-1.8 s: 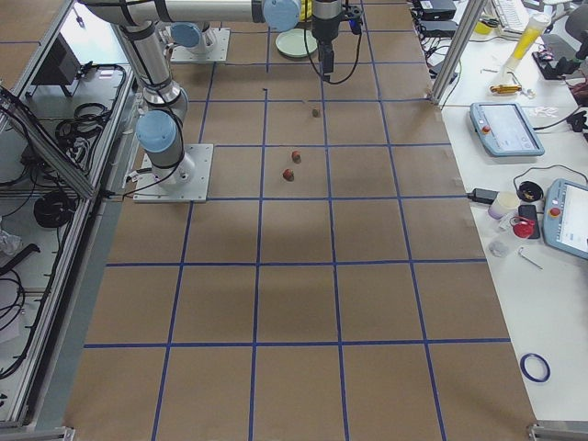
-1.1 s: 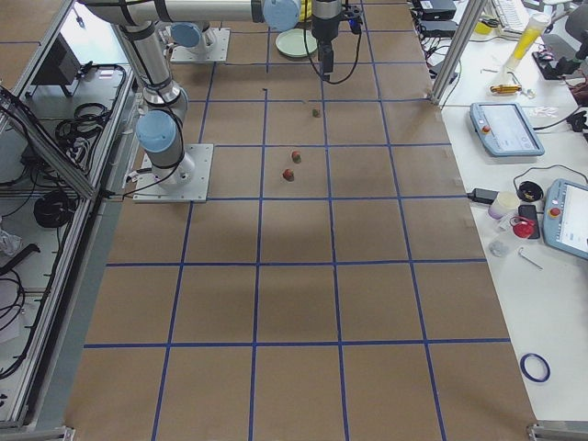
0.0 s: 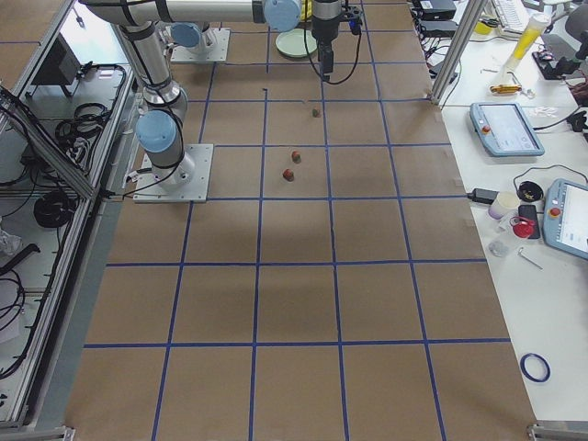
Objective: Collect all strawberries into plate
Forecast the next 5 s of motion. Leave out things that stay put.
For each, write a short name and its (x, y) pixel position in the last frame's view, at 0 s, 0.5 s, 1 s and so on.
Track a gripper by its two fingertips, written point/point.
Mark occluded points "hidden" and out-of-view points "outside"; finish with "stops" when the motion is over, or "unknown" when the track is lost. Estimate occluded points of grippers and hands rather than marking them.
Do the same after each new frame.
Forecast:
red strawberry: (288, 175) (288, 175) (288, 175) (288, 175) (288, 175) (293, 171) (300, 164) (306, 156) (302, 132) (298, 109) (294, 87)
robot's right gripper: (322, 62)/(326, 81) (323, 83)/(326, 102) (311, 117)/(315, 137) (293, 154)/(299, 173) (283, 165)/(288, 184) (286, 167)/(289, 184) (289, 173)/(291, 181) (307, 150)/(308, 157) (310, 108)/(309, 114) (296, 83)/(295, 89) (295, 80)/(293, 88)

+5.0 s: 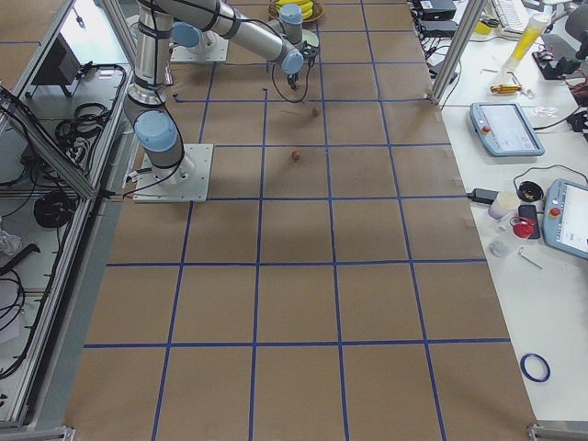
red strawberry: (294, 87) hidden hidden hidden hidden hidden hidden hidden (303, 96) stops
red strawberry: (296, 156) (296, 156) (296, 156) (296, 156) (296, 156) (300, 154) (301, 138) (297, 109) (294, 80) (301, 80) (305, 81)
robot's right gripper: (295, 81)/(293, 88) (307, 84)/(304, 99) (308, 115)/(309, 131) (299, 137)/(304, 154) (296, 149)/(300, 164) (299, 151)/(300, 158) (309, 102)/(309, 108) (296, 74)/(295, 80) (296, 77)/(294, 83) (299, 71)/(296, 82) (305, 75)/(302, 91)

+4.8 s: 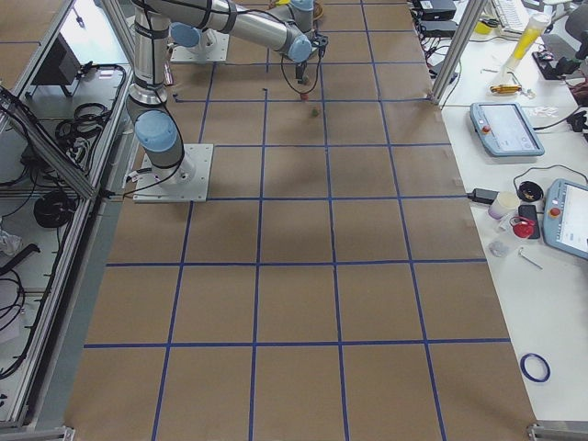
dark red strawberry: (315, 112) (315, 112) (315, 112) (315, 112) (319, 107) hidden hidden hidden (288, 77) stops
robot's right gripper: (304, 69)/(301, 84) (303, 87)/(302, 103) (312, 97)/(310, 112) (315, 104)/(312, 118) (317, 107)/(316, 113) (321, 87)/(319, 93) (292, 67)/(291, 73) (284, 72)/(283, 80) (298, 69)/(296, 85) (307, 75)/(307, 92) (317, 54)/(317, 71)

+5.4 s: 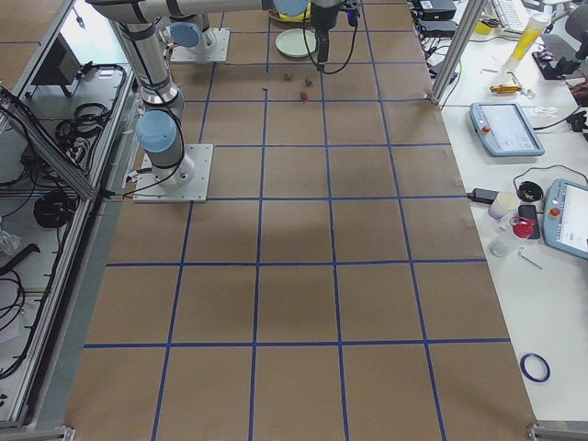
dark red strawberry: (288, 76) (288, 76) (288, 76) (288, 76) (288, 76) (289, 69) (291, 60) (293, 51) (295, 49) stops
robot's left gripper: outside (304, 1)/(303, 13) (304, 45)/(304, 57) (291, 66)/(291, 77) (286, 69)/(285, 79) (291, 70)/(290, 74) (296, 44)/(296, 49) (289, 41)/(289, 47) (298, 45)/(299, 55) (305, 68)/(308, 77) (305, 79)/(308, 87)

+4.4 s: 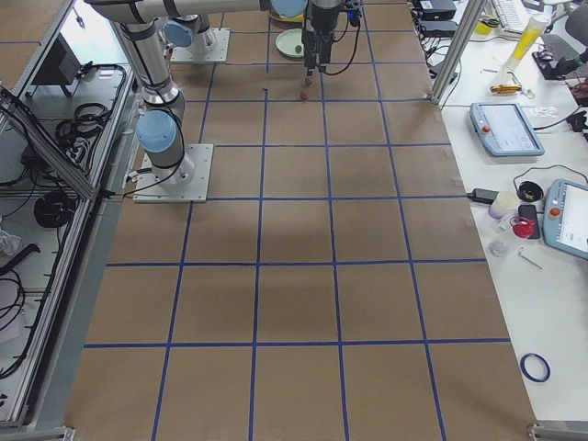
red strawberry: (303, 96) (303, 96) (303, 96) (303, 96) (303, 96) (303, 96) (303, 96) (303, 96) (304, 87) (305, 73) (306, 58)
red strawberry: (308, 82) (309, 77) (310, 72) (309, 66) (301, 55) (295, 47) hidden hidden hidden hidden (295, 45)
robot's left gripper: (305, 65)/(308, 73) (305, 78)/(308, 87) (309, 78)/(311, 83) (306, 56)/(306, 61) (294, 40)/(294, 46) (295, 36)/(294, 48) (301, 51)/(304, 63) (302, 76)/(307, 86) (299, 89)/(303, 98) (305, 91)/(307, 96) (309, 64)/(310, 69)

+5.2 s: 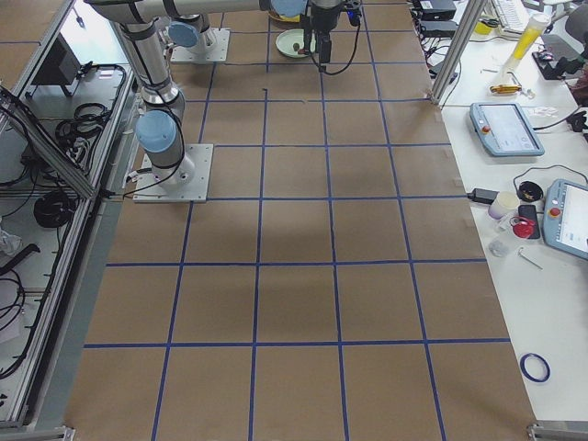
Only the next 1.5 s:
robot's left gripper: (305, 48)/(305, 53) (296, 32)/(295, 37) (297, 22)/(296, 32) outside/(304, 8)

